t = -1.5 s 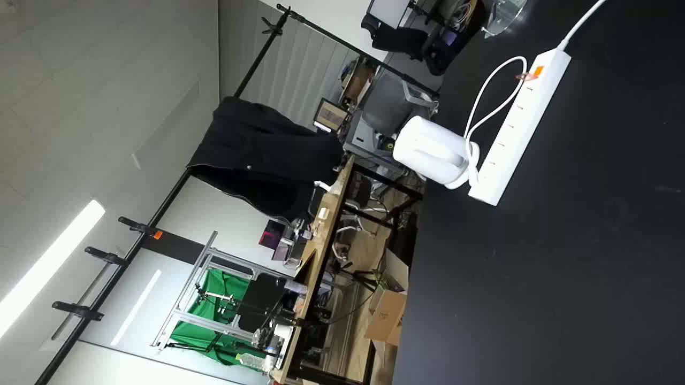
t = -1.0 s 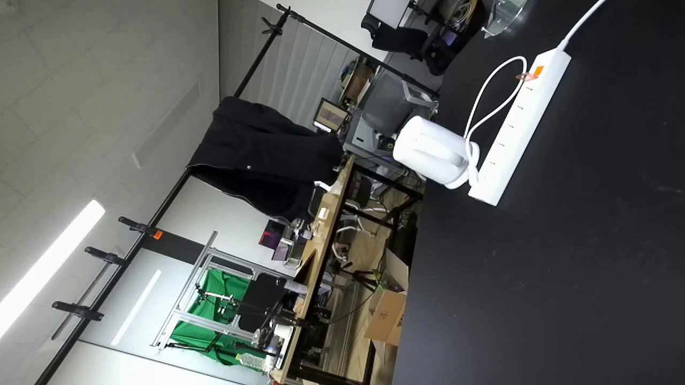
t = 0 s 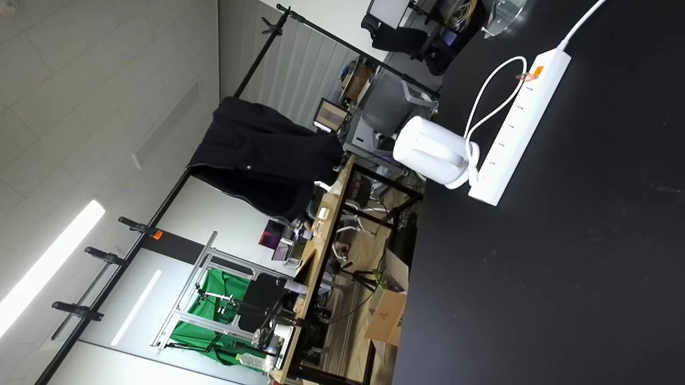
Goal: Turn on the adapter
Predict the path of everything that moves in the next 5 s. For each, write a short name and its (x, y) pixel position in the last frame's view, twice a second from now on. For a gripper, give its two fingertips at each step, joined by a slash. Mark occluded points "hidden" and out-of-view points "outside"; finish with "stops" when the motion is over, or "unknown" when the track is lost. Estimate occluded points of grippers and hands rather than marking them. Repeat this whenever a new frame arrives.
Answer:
black robot gripper: outside outside outside outside outside outside outside (507, 15)/(514, 8) (505, 21)/(511, 15) (504, 41)/(509, 36) (511, 61)/(516, 55)

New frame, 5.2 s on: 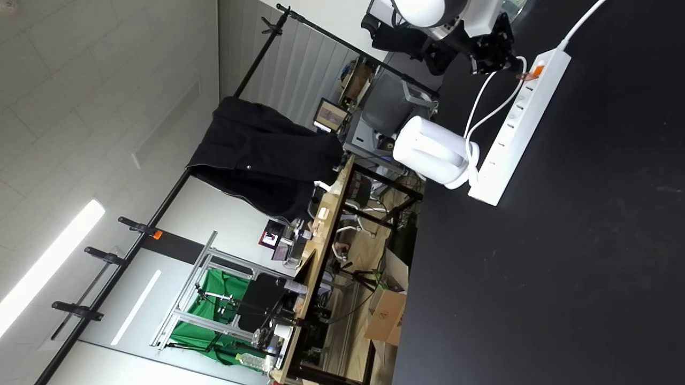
white power strip: (520, 126) (520, 126) (520, 126) (520, 126) (520, 125) (521, 123) (523, 117) (521, 112) (517, 113) (517, 115) (516, 121)
black robot gripper: (516, 68)/(520, 63) (523, 69)/(528, 65) (531, 70)/(535, 66) (537, 70)/(540, 65) (537, 68)/(541, 64) (538, 66)/(541, 62) (538, 60)/(542, 55) (536, 56)/(540, 52) (535, 59)/(539, 55) (532, 61)/(536, 56) (521, 66)/(526, 61)

